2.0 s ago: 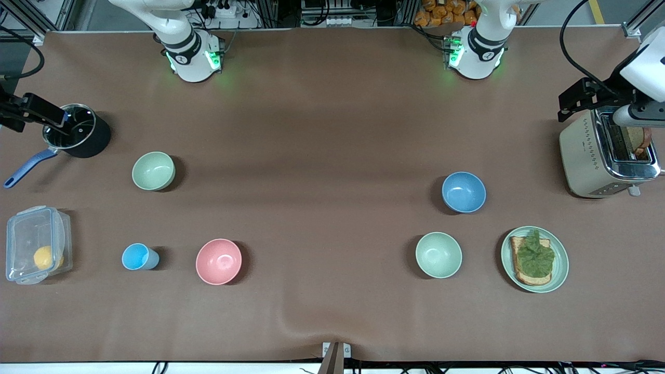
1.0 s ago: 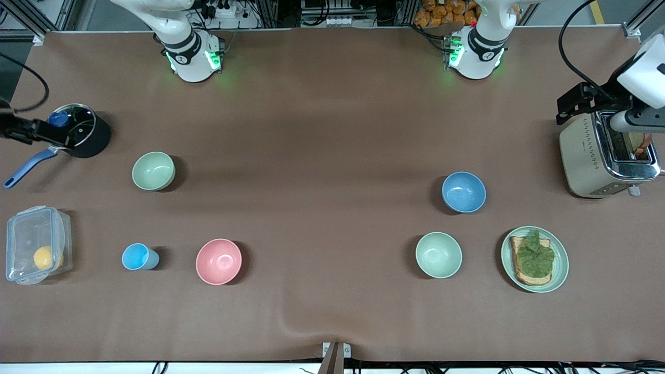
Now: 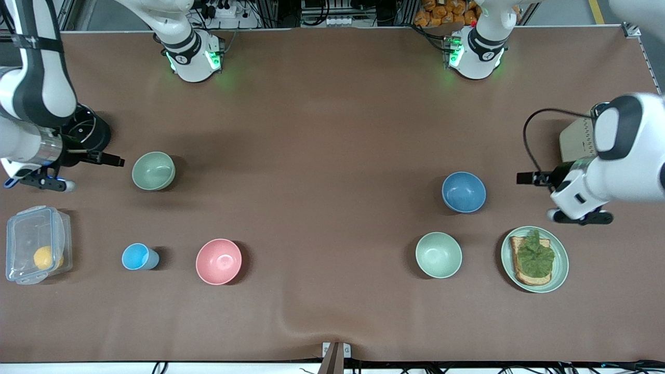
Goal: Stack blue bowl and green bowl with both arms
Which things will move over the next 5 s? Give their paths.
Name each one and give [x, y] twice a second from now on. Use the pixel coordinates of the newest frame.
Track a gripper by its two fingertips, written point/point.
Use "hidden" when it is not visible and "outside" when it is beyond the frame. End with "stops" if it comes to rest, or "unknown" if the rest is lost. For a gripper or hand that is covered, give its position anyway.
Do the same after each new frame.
green bowl: [154, 171] [154, 171] [154, 171] [154, 171] [156, 171] [155, 169] [184, 171] [237, 173] [280, 176] [306, 178] [327, 180]
blue bowl: [463, 192] [463, 192] [463, 192] [463, 192] [463, 192] [462, 192] [463, 193] [454, 191] [427, 183] [414, 182] [403, 181]
robot's left gripper: [519, 180]/[552, 180] [484, 192]/[514, 192] [472, 194]/[500, 193] [466, 194]/[492, 193] [465, 193]/[489, 193] [470, 193]/[482, 193] [481, 192]/[483, 192] [477, 190]/[479, 190] [440, 176]/[441, 176] [430, 176]/[431, 175] [420, 176]/[422, 176]
robot's right gripper: [94, 158]/[122, 163] [114, 160]/[139, 164] [123, 165]/[144, 170] [134, 168]/[148, 171] [142, 168]/[143, 169] [137, 166]/[138, 166] [167, 164]/[168, 164] [220, 161]/[221, 162] [273, 164]/[274, 164] [314, 161]/[315, 162] [315, 166]/[317, 168]

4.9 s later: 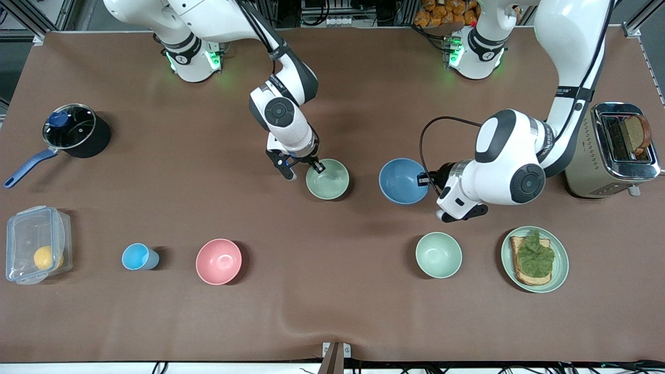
blue bowl: [403, 181] [400, 181] [370, 176] [354, 176] [337, 176] [326, 175] stops
robot's left gripper: [421, 176]/[423, 176] [417, 176]/[418, 176] [387, 170]/[389, 170] [361, 172]/[363, 172] [350, 169]/[351, 168] [343, 166]/[344, 166] [336, 168]/[348, 164] [340, 177]/[368, 169] [415, 202]/[446, 189] [497, 199]/[532, 187] [542, 169]/[581, 160]
robot's right gripper: [316, 166]/[317, 167] [297, 162]/[308, 179] [281, 163]/[294, 187] [285, 171]/[292, 196] [293, 172]/[299, 196] [296, 171]/[301, 196] [295, 171]/[301, 196] [295, 169]/[301, 194] [257, 159]/[268, 184] [196, 159]/[219, 178] [141, 160]/[172, 171]

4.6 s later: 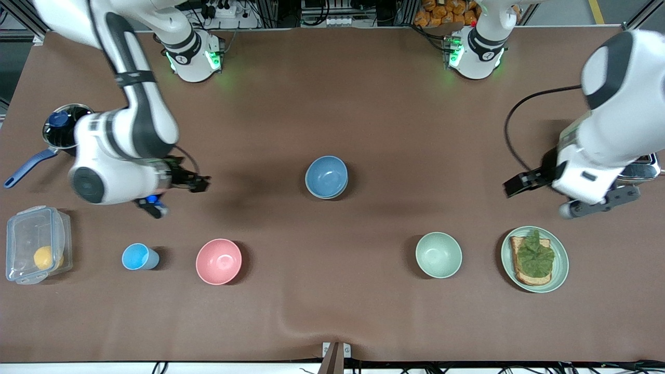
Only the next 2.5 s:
robot's left gripper: [506, 195]/[541, 184] [544, 162]/[583, 153] [549, 139]/[590, 136] [553, 137]/[595, 135] stops
robot's right gripper: [185, 160]/[209, 178] [135, 160]/[166, 170] [89, 162]/[121, 167] [43, 160]/[80, 163] [20, 146]/[66, 146] [18, 145]/[65, 145]

